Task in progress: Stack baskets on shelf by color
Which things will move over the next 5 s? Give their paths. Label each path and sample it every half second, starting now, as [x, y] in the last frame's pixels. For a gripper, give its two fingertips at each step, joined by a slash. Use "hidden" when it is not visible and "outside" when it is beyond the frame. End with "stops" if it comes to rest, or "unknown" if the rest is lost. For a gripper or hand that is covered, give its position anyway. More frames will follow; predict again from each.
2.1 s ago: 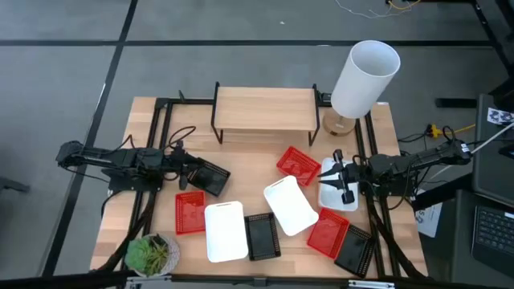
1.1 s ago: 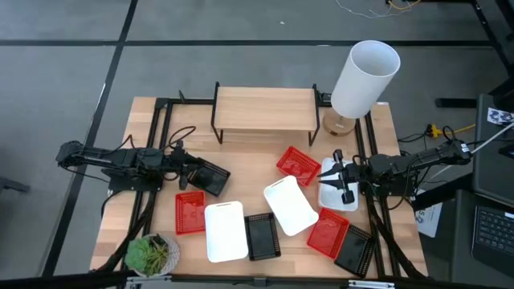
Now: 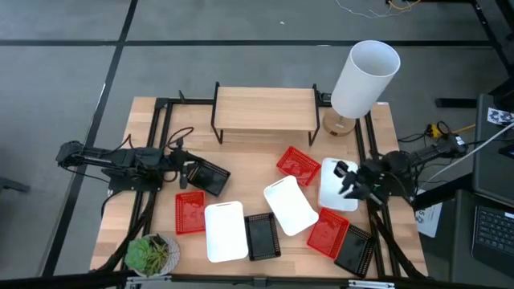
white plastic basket: [339, 185] [339, 185] [339, 185] [339, 185] [339, 185] [339, 185] [339, 185] [340, 184] [342, 179] [321, 145] [296, 97]
robot's left gripper: [206, 160]/[206, 162] [203, 146]/[203, 148] stops
robot's right gripper: [345, 198]/[341, 194] [337, 214]/[333, 210] [348, 198]/[347, 193] [345, 202]/[344, 197] [345, 205]/[344, 201] [346, 210]/[347, 205] [345, 212]/[345, 202] [346, 215]/[347, 204] [352, 208]/[352, 207] [327, 192]/[327, 192] [299, 133]/[299, 133]

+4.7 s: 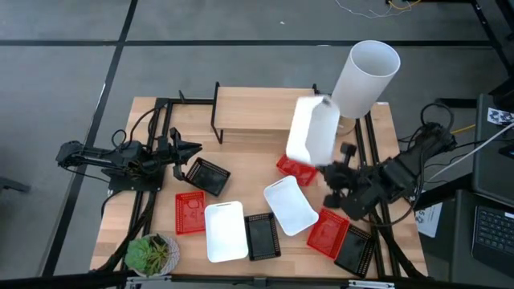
white plastic basket: [313, 131] [290, 93] [277, 83] [287, 91] [298, 98] [302, 100] [301, 104] stops
robot's right gripper: [316, 164]/[316, 164] [292, 121]/[292, 121] [288, 115]/[288, 115] [304, 125]/[304, 125] [311, 128]/[311, 127] [313, 126]/[313, 126] [314, 127]/[314, 125] [314, 129]/[314, 124] [308, 123]/[309, 118] [296, 142]/[295, 137] [304, 166]/[302, 161]

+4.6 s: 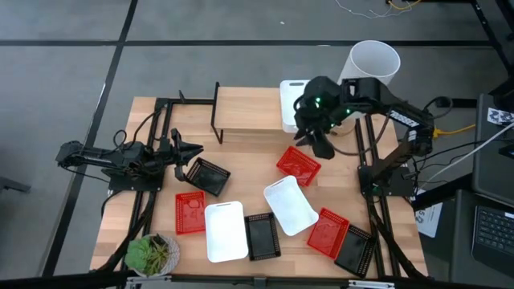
robot's right gripper: [297, 147]/[295, 141] [305, 169]/[303, 164] [325, 185]/[324, 180] [337, 201]/[338, 196] [303, 180]/[305, 175] [287, 143]/[290, 138] [284, 133]/[286, 129] [285, 124]/[288, 120] [302, 166]/[302, 160] [308, 211]/[306, 206] [296, 232]/[294, 227]

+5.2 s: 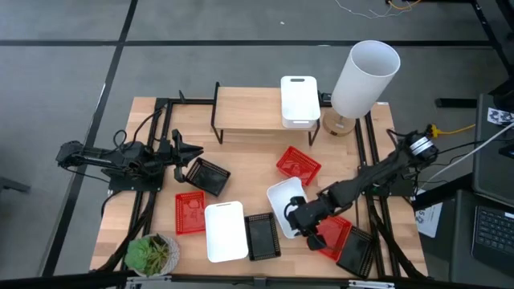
white plastic basket: [292, 207] [291, 208] [291, 208] [288, 165] [285, 123] [300, 74] [301, 93] [300, 97] stops
robot's right gripper: [295, 236]/[293, 231] [298, 239]/[296, 234] [299, 236]/[297, 230] [296, 225]/[296, 224] [285, 157]/[285, 157] [294, 105]/[294, 105] [297, 115]/[297, 115] [297, 116]/[297, 113] [294, 110]/[295, 103] [305, 110]/[308, 103] [323, 162]/[324, 156]

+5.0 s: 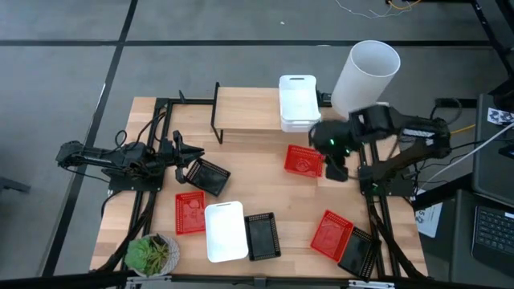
black mesh basket: [208, 177] [208, 177] [208, 177] [208, 177] [208, 177] [208, 177] [211, 176] [222, 172] [233, 168] [235, 145] [231, 109]
robot's left gripper: [204, 149]/[205, 152] [207, 158]/[207, 160] [199, 163]/[200, 165] [222, 179]/[223, 180] [229, 185]/[230, 186] [227, 180]/[229, 182] [226, 178]/[231, 182] [225, 182]/[229, 186] [240, 184]/[240, 184] [257, 153]/[257, 153] [236, 125]/[236, 126]
robot's right gripper: [323, 162]/[324, 156] [327, 180]/[329, 174] [319, 182]/[321, 176] stops

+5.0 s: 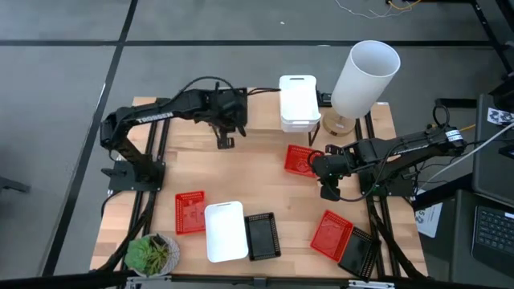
black mesh basket: [263, 237] [263, 237] [263, 237] [263, 237] [263, 237] [263, 237] [263, 237] [263, 237] [258, 202] [256, 196] [256, 196]
robot's left gripper: [236, 125]/[236, 126] [230, 124]/[230, 124] [229, 120]/[230, 125] [238, 148]/[238, 152] [226, 204]/[226, 209] [257, 218]/[257, 223] [263, 221]/[263, 225] [260, 222]/[261, 226] [265, 182]/[265, 186] [266, 210]/[266, 215] [266, 209]/[266, 217]
robot's right gripper: [318, 181]/[319, 174] [318, 181]/[319, 174] [318, 181]/[319, 174] [318, 181]/[319, 174] [318, 181]/[319, 174] [322, 183]/[323, 176] [332, 193]/[332, 187] stops

